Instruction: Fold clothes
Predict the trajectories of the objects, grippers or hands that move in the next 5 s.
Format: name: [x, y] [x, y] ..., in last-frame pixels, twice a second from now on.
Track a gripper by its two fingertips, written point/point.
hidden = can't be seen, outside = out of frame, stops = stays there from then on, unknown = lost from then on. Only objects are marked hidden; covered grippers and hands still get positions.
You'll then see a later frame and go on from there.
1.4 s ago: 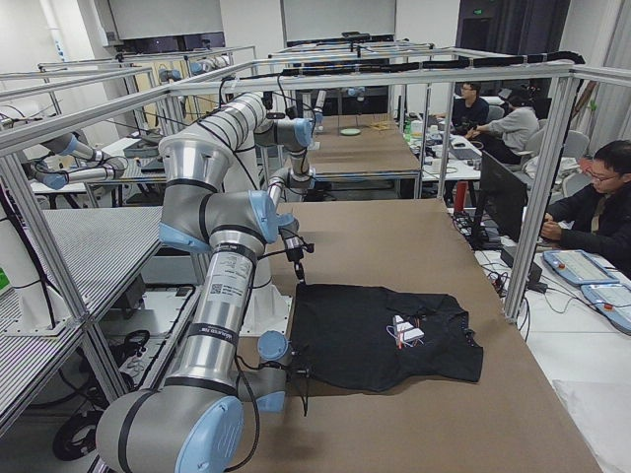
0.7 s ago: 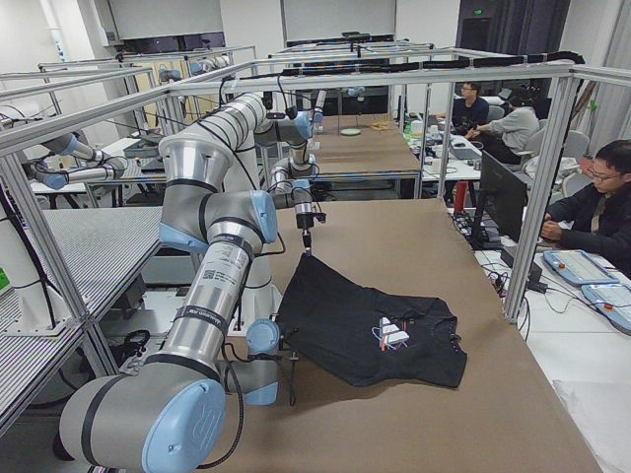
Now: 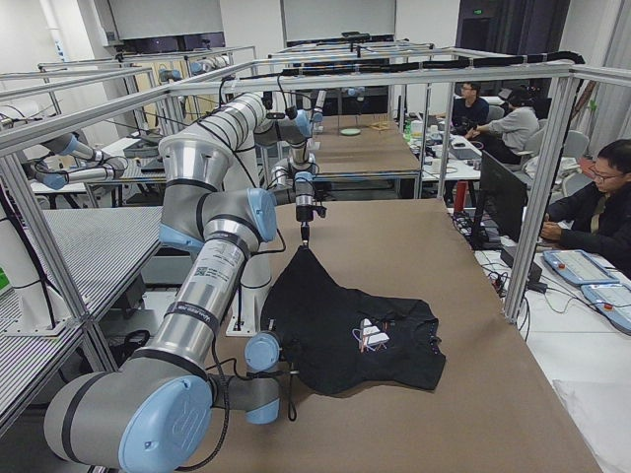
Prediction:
black T-shirt: [345, 330] [358, 333] [371, 336] [382, 338] [386, 338] [389, 338] [390, 339] [391, 340] [393, 340] stops
left gripper: [275, 341]/[277, 340] [302, 339]/[304, 338] [328, 338]/[330, 337] [355, 337]/[356, 336] [380, 344]/[382, 343] [402, 350]/[404, 349] [414, 355]/[416, 354] [422, 359]/[424, 358] [428, 363]/[430, 362] [422, 366]/[426, 364] [417, 369]/[421, 366]
right gripper: [304, 247]/[307, 247] [324, 251]/[327, 251] [345, 255]/[348, 254] [365, 258]/[368, 257] [381, 260]/[384, 259] [393, 262]/[396, 261] [400, 262]/[403, 261] [404, 263]/[407, 262] [408, 263]/[411, 262] stops

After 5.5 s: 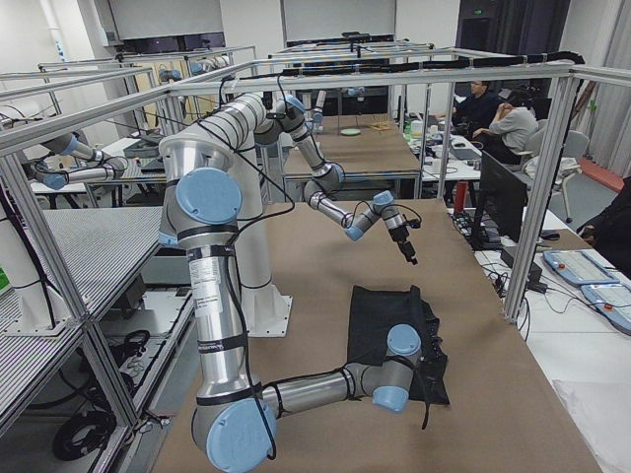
black T-shirt: [395, 346] [395, 346] [395, 346] [395, 346] [395, 346] [386, 343] [372, 338] [358, 334] stops
left gripper: [411, 371]/[417, 368] [382, 374]/[388, 370] [356, 377]/[362, 373] [353, 384]/[358, 381] [353, 386]/[356, 385] [342, 372]/[344, 371] [327, 352]/[329, 351] [311, 331]/[313, 330] [316, 329]/[319, 327] [325, 331]/[330, 327] [329, 333]/[333, 330]
right gripper: [409, 261]/[416, 264] [410, 261]/[417, 264] [410, 260]/[417, 263] [410, 260]/[417, 263] [411, 260]/[418, 263] [411, 260]/[418, 263] [412, 260]/[419, 263] [412, 259]/[419, 262] [403, 261]/[410, 264] [393, 264]/[398, 267] [385, 268]/[389, 271]

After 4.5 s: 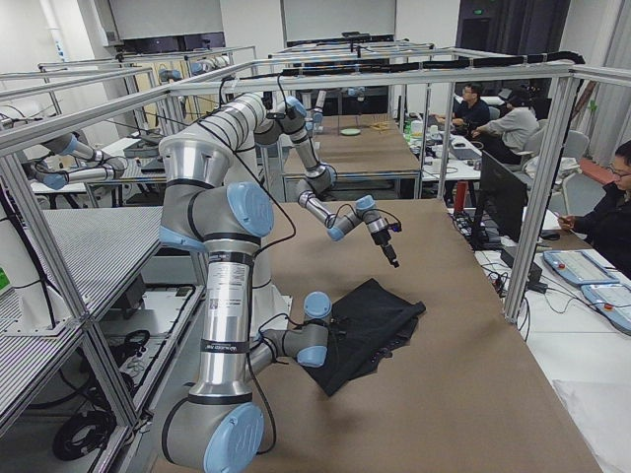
black T-shirt: [356, 333] [356, 333] [356, 333] [356, 333] [356, 333] [357, 332] [361, 328] [370, 324] [383, 320] [395, 317] [398, 318]
left gripper: [325, 331]/[330, 327] [329, 334]/[333, 330] [332, 336]/[336, 333] stops
right gripper: [392, 264]/[397, 267] [384, 269]/[389, 272] [376, 273]/[380, 276] [369, 277]/[372, 280] [367, 279]/[370, 280] [368, 280]/[371, 280] [377, 275]/[380, 274] [393, 274]/[396, 273] [415, 275]/[418, 274] [436, 277]/[439, 276] [442, 277]/[446, 278]

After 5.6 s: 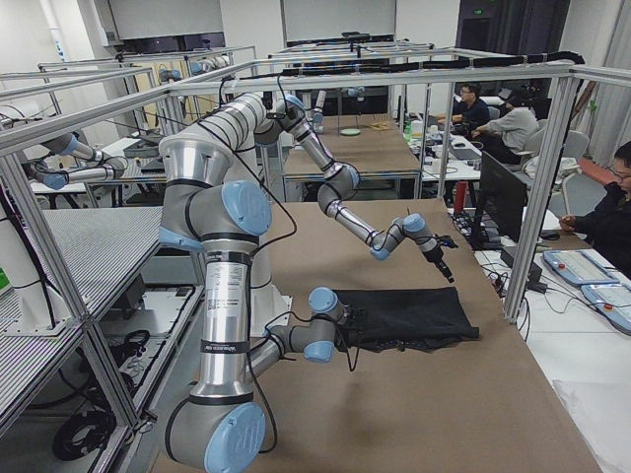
left gripper: [337, 337]/[342, 333] [357, 332]/[362, 329] [376, 328]/[382, 326] [387, 330]/[393, 328] [399, 331]/[404, 329] [402, 335]/[407, 332] [405, 338]/[409, 335] [410, 342]/[413, 340] [416, 347]/[419, 346] [428, 361]/[432, 359] [425, 356]/[429, 354]
right gripper: [447, 278]/[453, 282] [446, 272]/[452, 276] [445, 266]/[451, 270] [443, 266]/[448, 269] [440, 265]/[445, 269] stops

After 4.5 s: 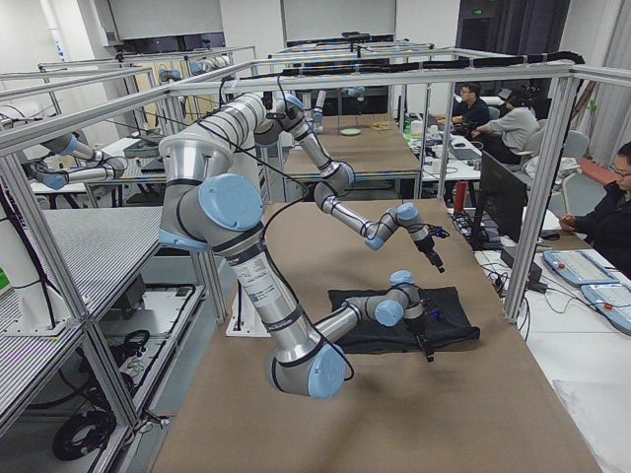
left gripper: [429, 362]/[433, 360] [425, 356]/[429, 354] [422, 350]/[425, 348] [427, 355]/[431, 353] [431, 356]/[435, 355] [432, 350]/[436, 348] [419, 341]/[423, 339] [391, 329]/[396, 327] [377, 330]/[381, 327] [371, 339]/[376, 336] [363, 339]/[368, 336]

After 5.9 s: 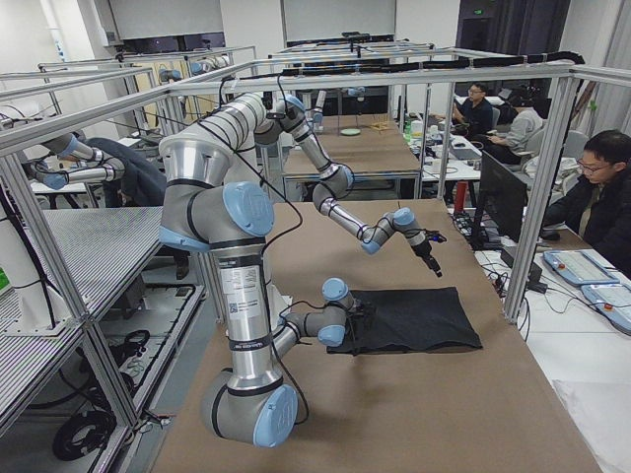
left gripper: [346, 333]/[351, 330] [339, 336]/[344, 333] [331, 339]/[337, 336] [333, 342]/[336, 340] [340, 337]/[342, 336] [340, 332]/[342, 331] [340, 326]/[342, 325] stops
right gripper: [435, 272]/[441, 276] [434, 272]/[440, 277] [434, 273]/[440, 278] [434, 273]/[440, 278] [433, 274]/[439, 279] [427, 272]/[433, 276] [420, 270]/[428, 274] [414, 267]/[422, 271] [395, 272]/[402, 275] [373, 278]/[379, 280] [351, 284]/[356, 285]

